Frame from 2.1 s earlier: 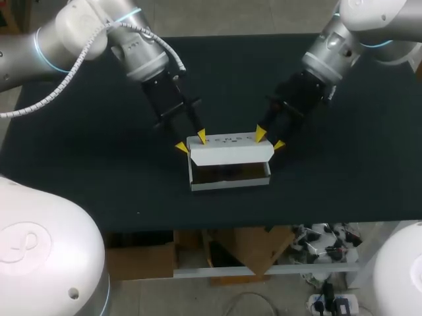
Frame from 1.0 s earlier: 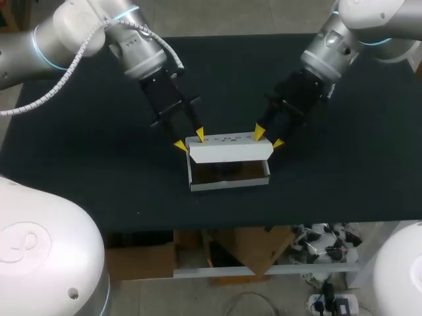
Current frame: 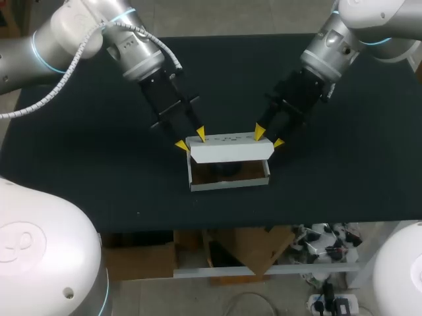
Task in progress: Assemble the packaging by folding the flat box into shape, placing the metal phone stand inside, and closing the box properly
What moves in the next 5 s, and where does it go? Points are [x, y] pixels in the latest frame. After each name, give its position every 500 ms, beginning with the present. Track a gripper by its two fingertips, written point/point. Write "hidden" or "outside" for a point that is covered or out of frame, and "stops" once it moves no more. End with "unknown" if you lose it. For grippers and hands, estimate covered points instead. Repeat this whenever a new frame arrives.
left gripper: [189, 151]/[204, 142] [189, 151]/[204, 142] [190, 151]/[204, 142] [190, 150]/[204, 141] [191, 149]/[204, 140] [191, 151]/[203, 140] [191, 152]/[203, 141] [191, 154]/[202, 143] [191, 156]/[202, 145] stops

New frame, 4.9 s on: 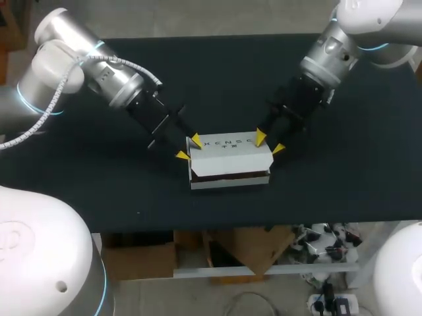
right gripper: [257, 147]/[272, 154] [257, 148]/[272, 155] [257, 149]/[271, 156] [257, 147]/[271, 155] [257, 146]/[271, 153] [256, 145]/[272, 151] [256, 143]/[272, 150] [256, 142]/[273, 149] [256, 141]/[273, 147] [256, 139]/[272, 145] [254, 138]/[271, 144]

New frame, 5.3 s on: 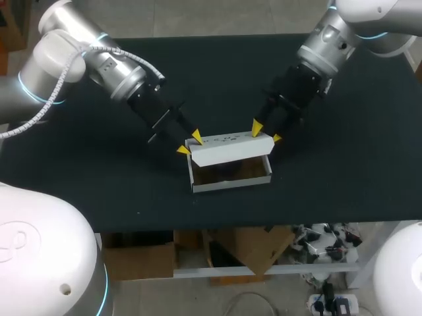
right gripper: [253, 137]/[270, 144] [252, 137]/[269, 143] [251, 136]/[268, 143] [251, 137]/[268, 143] [251, 139]/[269, 145] [251, 141]/[269, 147] [251, 143]/[268, 149] [251, 144]/[268, 150] [251, 146]/[268, 152] stops

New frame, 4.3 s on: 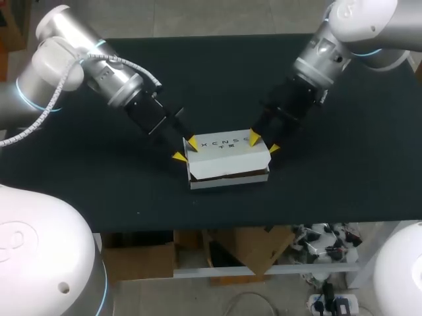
left gripper: [187, 161]/[197, 151] [188, 161]/[198, 151] [188, 161]/[199, 151] [188, 161]/[199, 150] [186, 159]/[198, 149] [185, 157]/[198, 147] [185, 155]/[198, 146] [185, 151]/[200, 146] [186, 146]/[204, 153] [187, 142]/[208, 159] [188, 139]/[210, 163]

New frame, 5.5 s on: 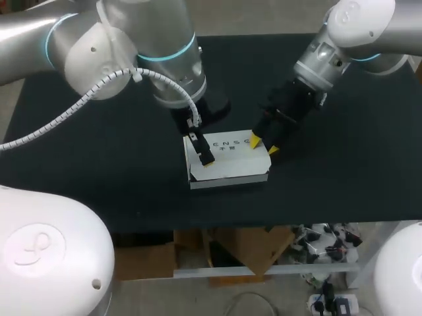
left gripper: [189, 139]/[205, 167] [193, 142]/[206, 174] [196, 145]/[209, 177] [196, 144]/[208, 177] [197, 144]/[209, 177] [198, 143]/[210, 176] [200, 142]/[210, 175] [201, 140]/[210, 173] [202, 137]/[210, 169] [204, 135]/[211, 166] [206, 137]/[213, 168]

